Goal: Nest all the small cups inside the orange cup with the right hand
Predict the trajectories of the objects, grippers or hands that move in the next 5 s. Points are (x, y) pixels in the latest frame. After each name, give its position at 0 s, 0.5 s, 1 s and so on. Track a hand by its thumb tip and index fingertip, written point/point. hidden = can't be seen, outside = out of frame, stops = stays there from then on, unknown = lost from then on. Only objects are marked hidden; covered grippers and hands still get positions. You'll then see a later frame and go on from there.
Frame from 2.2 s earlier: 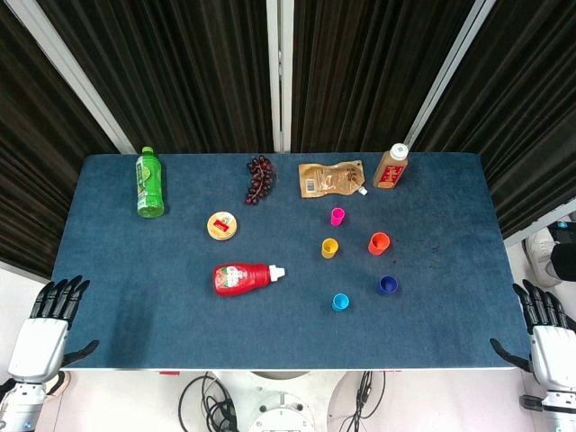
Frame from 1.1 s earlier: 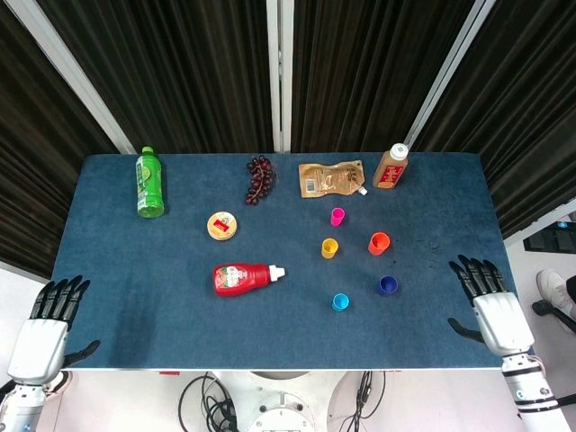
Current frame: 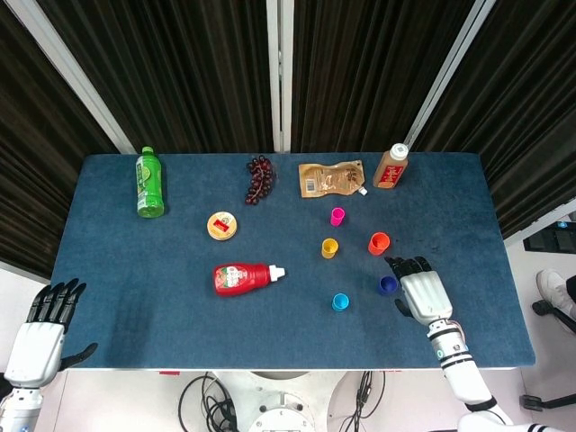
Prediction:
dark blue cup: (388, 285) (387, 285) (389, 283) (394, 262) (395, 235) (382, 240) (379, 242) hidden (379, 242) stops
left robot hand: (97, 344)/(85, 283) (95, 344)/(83, 284) (93, 345)/(81, 285) (92, 345)/(79, 285) (89, 344)/(76, 284) (87, 342)/(73, 282) (87, 343)/(73, 283) (85, 344)/(70, 284) (81, 346)/(65, 285) (76, 347)/(58, 286) (73, 347)/(54, 287)
right robot hand: (396, 300)/(385, 257) (389, 296)/(381, 268) (389, 292)/(383, 271) (393, 270)/(389, 251) (395, 244)/(391, 224) (383, 247)/(378, 222) (374, 244)/(366, 201) (345, 253)/(332, 217) (335, 257)/(323, 227) (331, 256)/(321, 231) (332, 251)/(324, 228)

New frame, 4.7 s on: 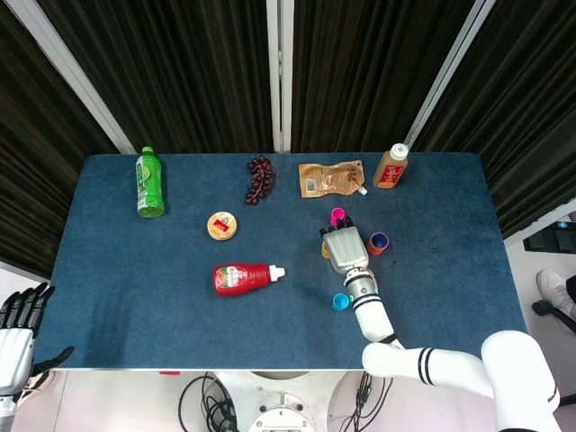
yellow cup: (329, 248) (332, 240) (365, 235) (379, 238) hidden (378, 241) (378, 241) (378, 241) (378, 241) hidden hidden
light blue cup: (340, 302) (340, 302) (340, 302) (340, 302) (340, 302) (340, 302) (340, 302) (340, 302) (346, 293) (369, 253) (377, 236)
left robot hand: (73, 347)/(54, 287) (73, 347)/(53, 286) (76, 346)/(59, 286) (77, 346)/(61, 285) stops
right robot hand: (330, 256)/(320, 232) (333, 248)/(326, 225) (368, 243)/(362, 220) (382, 245)/(375, 213) (370, 264)/(359, 224) (360, 299)/(341, 260) (347, 313)/(329, 282) (341, 311)/(327, 288) (346, 301)/(337, 281) (369, 261)/(364, 240) (377, 244)/(374, 223)

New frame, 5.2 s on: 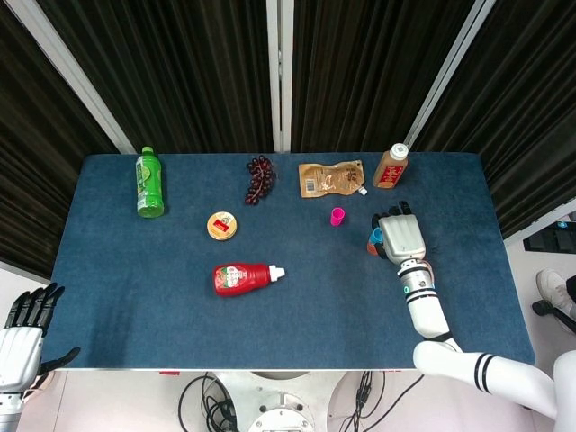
pink cup: (337, 217) (337, 217) (337, 217) (337, 217) hidden hidden (345, 209) (376, 231) (383, 237) (379, 237) (379, 239)
right robot hand: (376, 244)/(373, 222) (381, 243)/(373, 194) (358, 230)/(350, 188) (340, 229)/(333, 196) (336, 226)/(329, 200) (336, 224)/(329, 202) (343, 218)/(338, 194) (376, 239)/(372, 217) (384, 245)/(380, 224) (382, 244)/(376, 213) (383, 247)/(374, 200)

